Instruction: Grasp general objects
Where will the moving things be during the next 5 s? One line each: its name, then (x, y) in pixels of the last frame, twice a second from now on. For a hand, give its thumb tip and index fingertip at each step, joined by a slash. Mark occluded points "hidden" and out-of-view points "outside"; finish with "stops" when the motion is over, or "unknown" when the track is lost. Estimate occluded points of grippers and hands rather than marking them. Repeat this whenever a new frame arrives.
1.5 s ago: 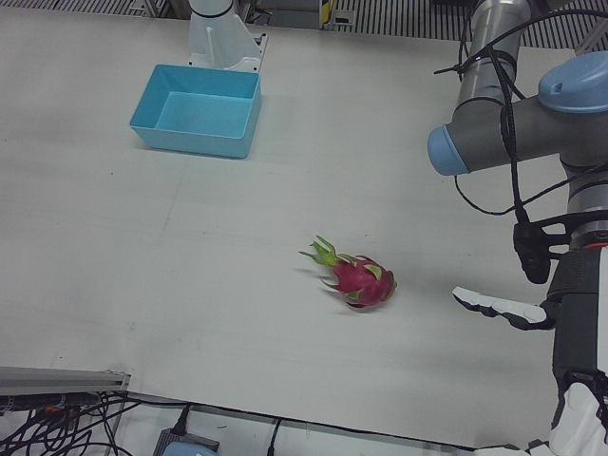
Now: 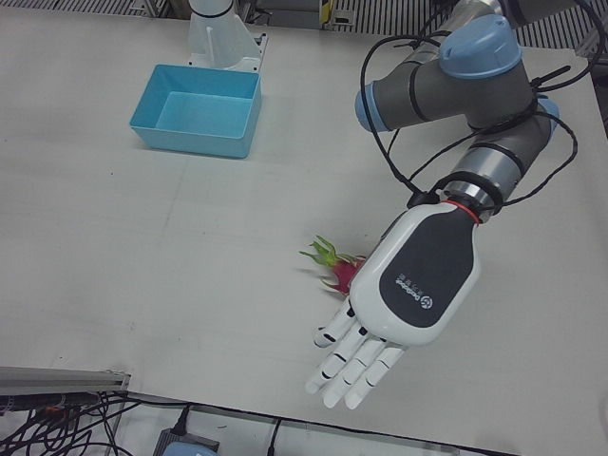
pink dragon fruit with green leaves: (355, 276) (355, 276) (355, 276) (355, 276) (355, 276) (355, 277) (352, 280) (353, 280) (349, 274) (325, 254) (301, 233)
white five-fingered robot hand: (320, 341)/(311, 389) (312, 326)/(303, 364) (312, 314)/(304, 345) (320, 310)/(313, 338) (330, 309)/(323, 336) (338, 309)/(331, 336) (339, 312)/(333, 338) (341, 310)/(340, 331) (336, 303)/(341, 317) (306, 285)/(313, 297) (277, 266)/(285, 276)

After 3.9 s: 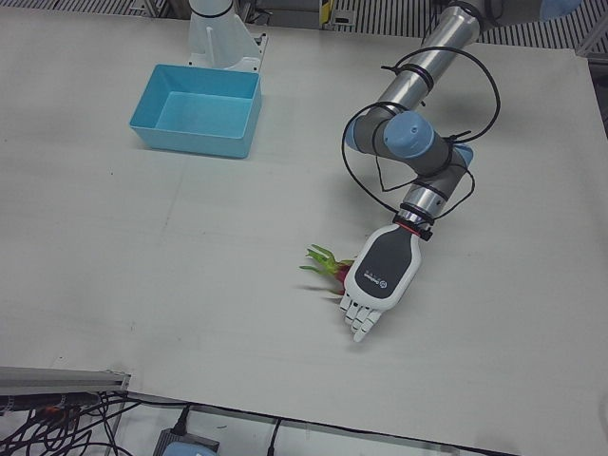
pink dragon fruit with green leaves: (354, 279) (330, 259) (307, 238) (271, 206) (197, 131) (181, 84) (178, 57) (184, 58) (194, 72) (186, 91) (178, 98)
white five-fingered robot hand: (343, 308)/(348, 322) (313, 289)/(319, 302) (284, 271)/(291, 281) (243, 237)/(251, 247) (168, 148)/(174, 163) (151, 101)/(156, 114) (148, 72)/(151, 84) (147, 61)/(147, 72) (147, 58)/(143, 67) (139, 63)/(130, 70) (172, 134)/(160, 151)

